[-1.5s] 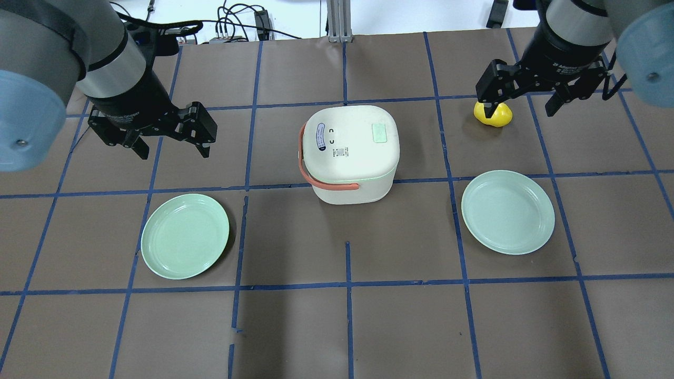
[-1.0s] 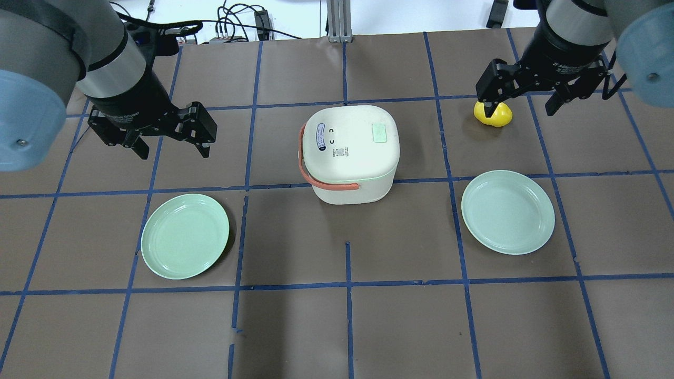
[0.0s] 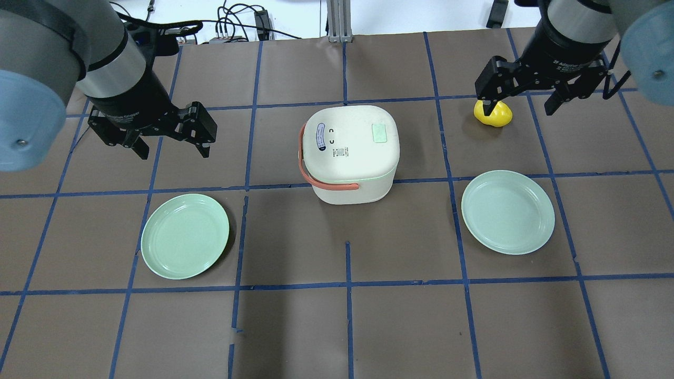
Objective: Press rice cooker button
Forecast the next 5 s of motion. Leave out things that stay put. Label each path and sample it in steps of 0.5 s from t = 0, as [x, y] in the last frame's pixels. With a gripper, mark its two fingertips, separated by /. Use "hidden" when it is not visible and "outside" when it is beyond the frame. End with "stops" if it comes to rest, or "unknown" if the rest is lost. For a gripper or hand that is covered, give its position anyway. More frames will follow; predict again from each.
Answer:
robot's right gripper: [488, 111]/[545, 111] [489, 117]/[546, 117] [487, 112]/[544, 112] [483, 111]/[538, 112] [472, 108]/[492, 108] [430, 108]/[430, 108] [404, 117]/[404, 117] [394, 123]/[394, 123] [384, 127]/[384, 127] [382, 132]/[383, 132] [382, 134]/[382, 134]

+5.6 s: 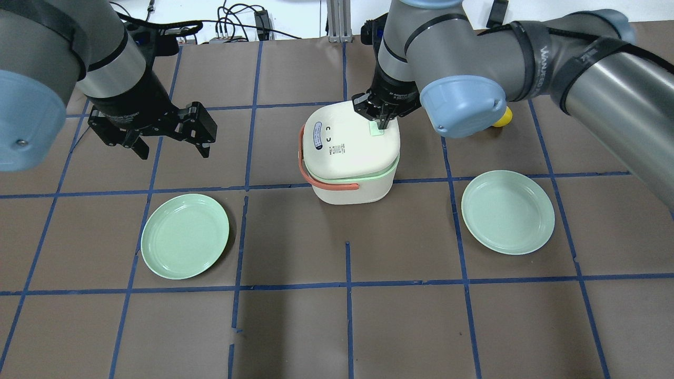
robot's right gripper: [382, 124]/[383, 124] [383, 102]/[419, 99] [420, 76]/[470, 76] [454, 70]/[506, 71] [468, 85]/[523, 86] [482, 77]/[538, 78] [484, 74]/[540, 75] [482, 77]/[538, 78] [479, 84]/[535, 85] stops

